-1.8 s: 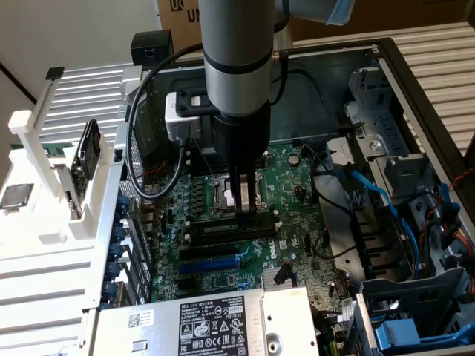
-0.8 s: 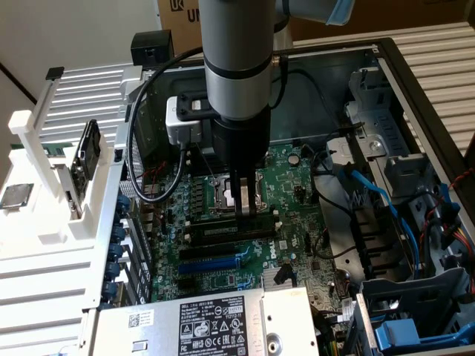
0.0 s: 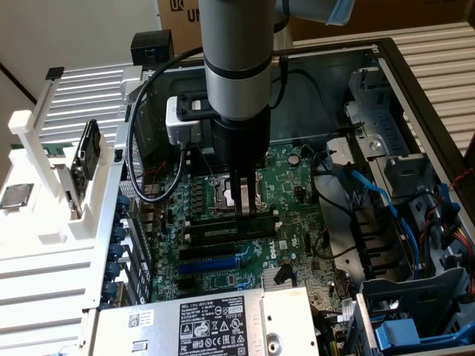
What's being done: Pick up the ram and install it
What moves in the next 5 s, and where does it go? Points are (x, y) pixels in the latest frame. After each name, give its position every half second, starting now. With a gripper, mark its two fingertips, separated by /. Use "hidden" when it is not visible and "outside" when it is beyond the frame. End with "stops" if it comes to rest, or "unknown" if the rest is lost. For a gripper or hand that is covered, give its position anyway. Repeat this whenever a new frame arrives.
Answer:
black two-finger gripper: (246, 231)/(246, 225) (246, 231)/(246, 225) (246, 231)/(245, 223) (244, 227)/(243, 220) (241, 224)/(240, 217) (240, 223)/(239, 216) (239, 223)/(238, 215) (237, 222)/(237, 215) stops

